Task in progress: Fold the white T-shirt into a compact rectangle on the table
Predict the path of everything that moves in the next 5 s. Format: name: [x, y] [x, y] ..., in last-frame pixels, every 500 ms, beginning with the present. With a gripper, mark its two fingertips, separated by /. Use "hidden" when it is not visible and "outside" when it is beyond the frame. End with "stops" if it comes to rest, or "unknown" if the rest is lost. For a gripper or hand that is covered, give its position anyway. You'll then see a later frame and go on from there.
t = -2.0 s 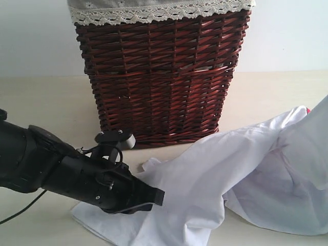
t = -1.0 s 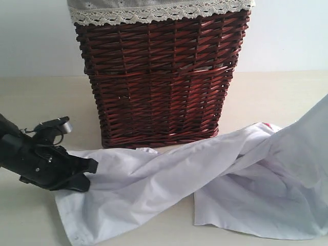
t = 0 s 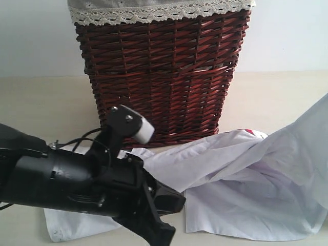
white T-shirt: [215, 182] [215, 182] [215, 182] [215, 182] [215, 180] [216, 181] [222, 192] [218, 197] [214, 197] stops
robot's left gripper: [196, 207]/[197, 208] [229, 184]/[249, 205] [246, 190]/[259, 214] [228, 171]/[240, 190] [252, 177]/[252, 179] [225, 127]/[226, 128] [196, 204]/[196, 206] [165, 164]/[179, 202] outside outside outside

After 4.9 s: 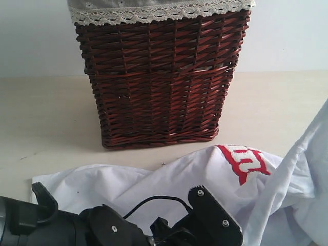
white T-shirt: [213, 197] [213, 197] [213, 184] [214, 177] [219, 188] [213, 190] [213, 190] [213, 189] [215, 185] [223, 178] [223, 178]
robot's left gripper: outside outside [158, 155]/[159, 158] [104, 169]/[106, 172] [89, 192]/[91, 196] [95, 210]/[118, 243] outside outside [160, 226]/[160, 226] [104, 169]/[104, 169] [120, 181]/[123, 182]

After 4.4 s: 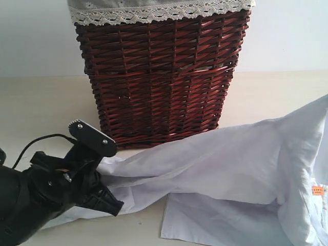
white T-shirt: [223, 178] [223, 178] [223, 178] [223, 178] [223, 178] [223, 178] [223, 178] [222, 177] [208, 171] [181, 157] [165, 141]
robot's left gripper: [112, 177]/[112, 177] [124, 178]/[124, 178] [102, 184]/[130, 191] [126, 183]/[144, 187] [144, 188]/[176, 195] [134, 199]/[167, 204] [141, 199]/[171, 204] [153, 204]/[156, 205] [130, 127]/[132, 128] [59, 84]/[62, 85] outside

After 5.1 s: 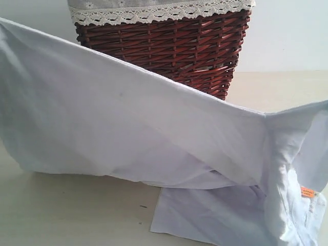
white T-shirt: [161, 136] [160, 141] [158, 147] [156, 151] [158, 147] [165, 119] [172, 90] [169, 64] [155, 57] [160, 69] [182, 59]
robot's left gripper: outside [30, 62]/[34, 64] outside outside outside outside outside outside outside outside outside

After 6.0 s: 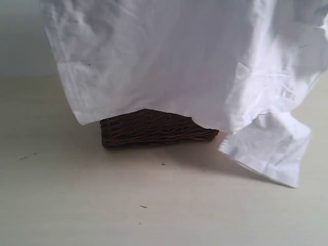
white T-shirt: [192, 44] [175, 37] [176, 40] [177, 57] [158, 41] [167, 62] [166, 94] [166, 92] [165, 89] stops

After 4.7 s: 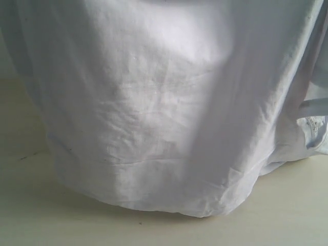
white T-shirt: [164, 86] [164, 87] [163, 81] [162, 46] [166, 55] [161, 69] [159, 82] [177, 114] [194, 146] [205, 165] [205, 165]

